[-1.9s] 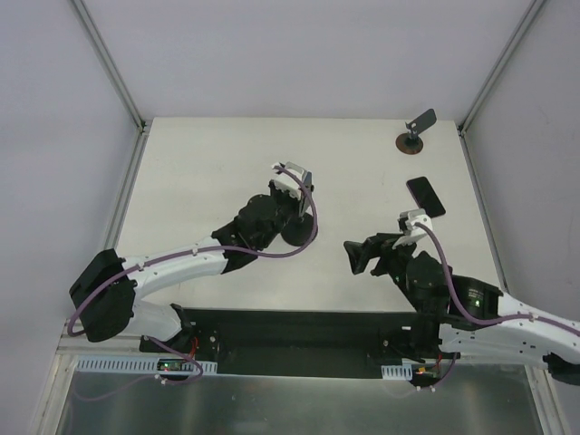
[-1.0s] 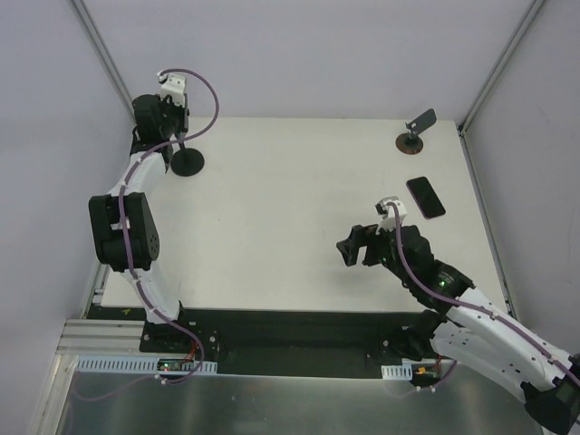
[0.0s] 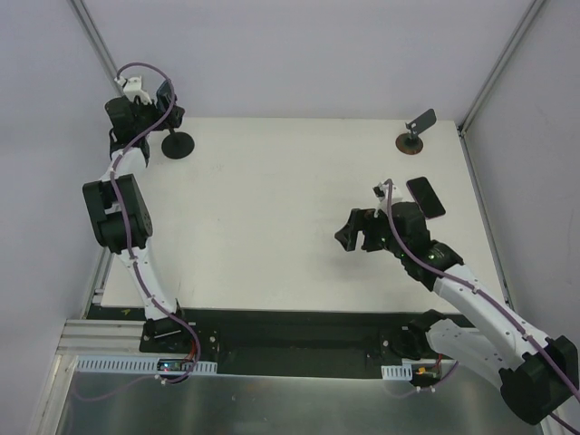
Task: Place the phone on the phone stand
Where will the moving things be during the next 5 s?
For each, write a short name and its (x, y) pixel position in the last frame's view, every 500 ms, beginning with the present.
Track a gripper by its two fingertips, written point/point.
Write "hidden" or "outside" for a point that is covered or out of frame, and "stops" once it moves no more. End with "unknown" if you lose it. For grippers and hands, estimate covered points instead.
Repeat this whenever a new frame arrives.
small phone stand with brown base: (414, 133) (414, 133) (414, 133) (414, 133) (401, 136) (337, 166) (267, 240) (267, 240) (267, 240) (268, 240) (261, 237)
robot's left gripper: (157, 108)/(182, 107) (172, 147)/(196, 136) (266, 177)/(285, 176) (273, 185)/(288, 187) (260, 178)/(276, 183) (223, 167)/(248, 173) (218, 194)/(241, 202) (245, 232)/(263, 235) (253, 216)/(267, 228) (264, 225)/(267, 228) (264, 227)/(264, 227)
robot's right gripper: (337, 234)/(362, 231) (334, 232)/(358, 238) (384, 166)/(403, 185) (417, 121)/(431, 136) (416, 127)/(416, 127) (326, 160)/(326, 160) (271, 237)/(272, 236) (282, 242)/(296, 227) (299, 240)/(316, 226) (302, 234)/(319, 220) (302, 233)/(319, 219)

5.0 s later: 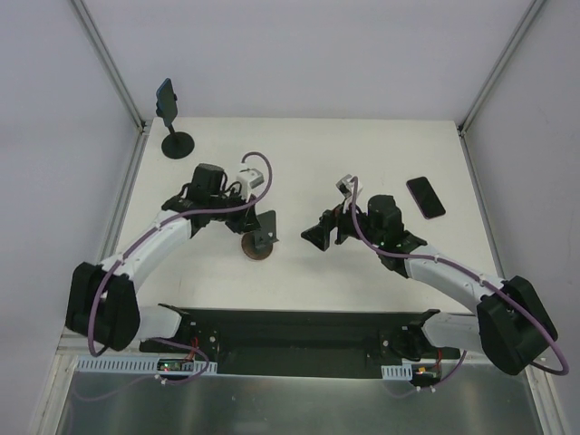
small phone stand with brown base: (260, 237) (186, 183) (164, 175) (162, 171) (164, 168) (167, 176) stops
robot's left gripper: (261, 225)/(261, 225) (180, 171)/(181, 171) (157, 157)/(158, 157) (156, 153)/(156, 152) (157, 153)/(158, 153) (150, 176)/(170, 164) (199, 173)/(220, 162) (289, 189)/(308, 193) (297, 197)/(315, 202) stops
robot's right gripper: (302, 233)/(319, 219) (302, 233)/(319, 219) (304, 232)/(321, 218) (305, 230)/(322, 217) (305, 229)/(322, 216) (305, 230)/(322, 217) (311, 227)/(332, 220) (416, 180)/(438, 198) (430, 198)/(447, 221) (439, 188)/(446, 214) (448, 177)/(450, 189)

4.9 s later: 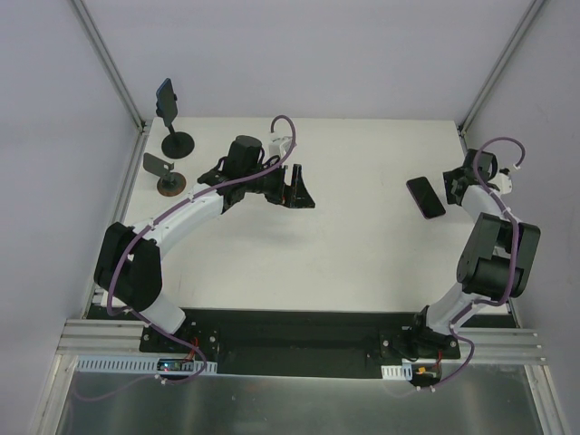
black phone: (426, 198) (426, 198) (426, 198) (422, 200) (406, 207) (402, 224) (401, 231) (398, 233) (376, 241) (339, 253) (335, 254)
robot's left gripper: (299, 198)/(315, 204) (299, 201)/(316, 206) (299, 201)/(316, 206) (299, 201)/(316, 206) (300, 202)/(316, 207) (299, 201)/(316, 206) (300, 203)/(316, 207) (300, 205)/(316, 208) (303, 210)/(318, 212) stops
robot's right gripper: (448, 179)/(450, 191) (439, 166)/(440, 173) (442, 174)/(443, 180) (440, 186)/(440, 189) (414, 192)/(415, 196) (378, 198)/(391, 216) (406, 196)/(420, 218) (411, 193)/(422, 217) (390, 210)/(401, 233) (351, 236)/(365, 254) (315, 261)/(334, 266)

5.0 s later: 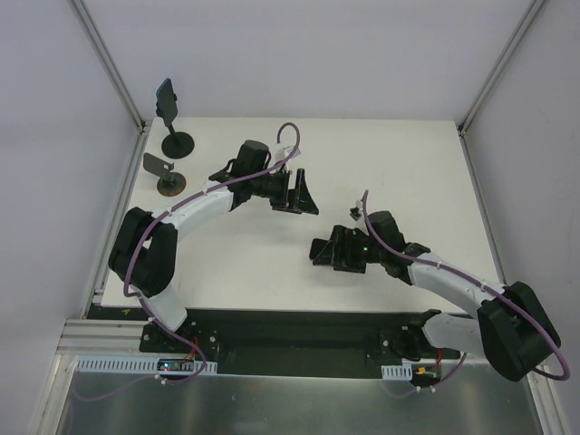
black phone: (335, 254) (335, 254) (331, 256) (324, 260) (324, 260) (324, 260) (321, 261) (328, 264) (326, 261) (322, 258) (318, 259)
robot's left gripper: (304, 210)/(318, 210) (297, 201)/(312, 201) (297, 200)/(311, 200) (296, 197)/(310, 197) (276, 182)/(291, 179) (257, 191)/(275, 192) (258, 196)/(276, 196) (279, 221)/(293, 219) (297, 245)/(310, 243) (308, 251)/(314, 250) (311, 250)/(312, 250)
robot's right gripper: (315, 261)/(334, 266) (336, 230)/(361, 221) (334, 253)/(356, 244) (320, 276)/(342, 263) (317, 271)/(342, 255) (310, 270)/(335, 255) (309, 265)/(328, 254) (321, 269)/(340, 257) (318, 267)/(336, 256) (313, 266)/(330, 253) (311, 268)/(328, 255)

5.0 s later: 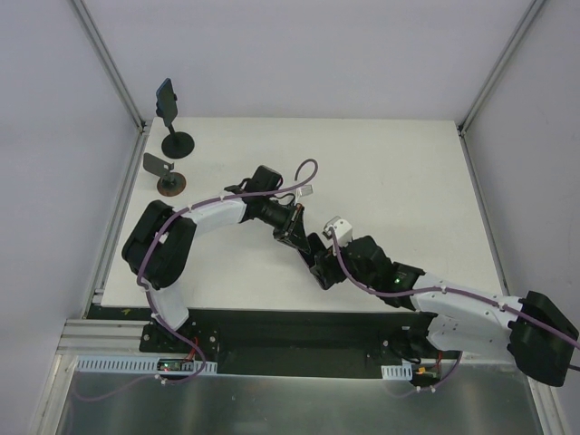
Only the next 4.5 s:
black phone: (318, 260) (313, 244) (270, 217) (190, 182) (157, 161) (157, 159) (157, 158) (155, 158) (153, 163) (153, 163)
robot's left gripper: (311, 250)/(312, 250) (304, 237)/(304, 238) (263, 214)/(264, 215) (188, 182)/(189, 183) (154, 160)/(156, 160) (152, 156)/(154, 156) (154, 154)/(155, 154) (145, 155)/(155, 154) (131, 162)/(155, 155) (148, 173)/(178, 158)
robot's right gripper: (311, 268)/(327, 255) (316, 265)/(340, 248) (332, 266)/(358, 251) (330, 278)/(354, 262) (327, 280)/(351, 263) (327, 280)/(350, 263) (327, 280)/(350, 263) (327, 280)/(350, 263) (327, 279)/(350, 262) (341, 266)/(369, 255)

